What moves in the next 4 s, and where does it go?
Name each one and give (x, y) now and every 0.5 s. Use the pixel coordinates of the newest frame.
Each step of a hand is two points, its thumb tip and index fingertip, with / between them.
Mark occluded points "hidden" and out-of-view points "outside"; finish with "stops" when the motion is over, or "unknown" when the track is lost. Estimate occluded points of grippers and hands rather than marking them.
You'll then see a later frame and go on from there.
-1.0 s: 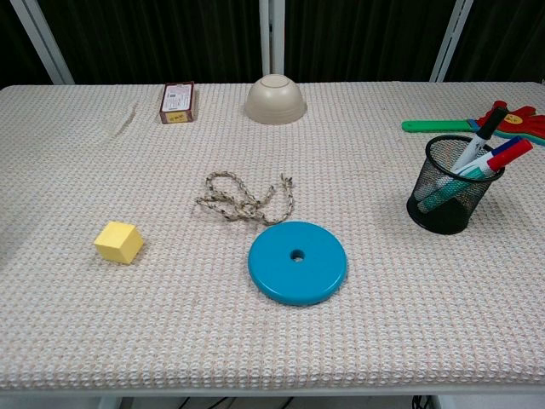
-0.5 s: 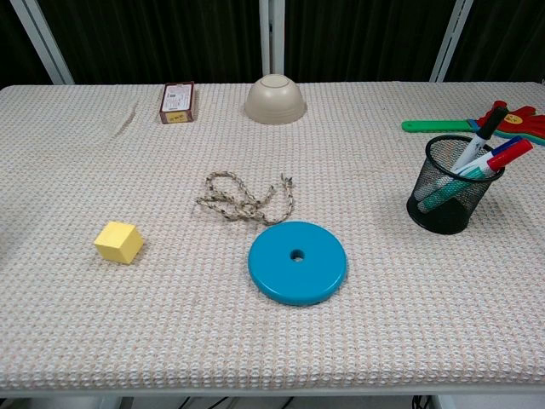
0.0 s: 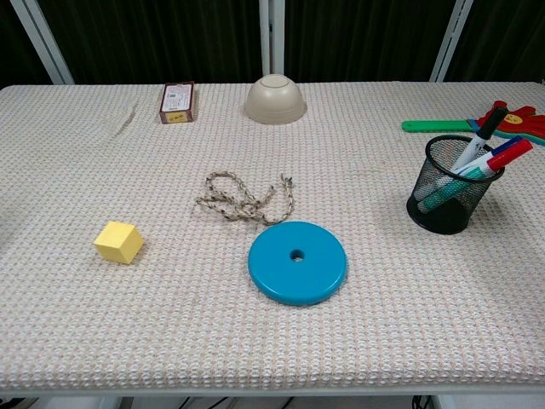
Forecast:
white marker with black cap: (467, 154) (467, 154) (466, 154) (466, 153) (466, 153) (467, 147) (486, 100) (524, 85) (542, 130)
black robot hand: outside (512, 109)/(486, 67) (499, 117)/(477, 89) (494, 124)/(476, 105) (494, 128)/(482, 114) (495, 124)/(488, 111) (523, 75)/(517, 60) outside outside

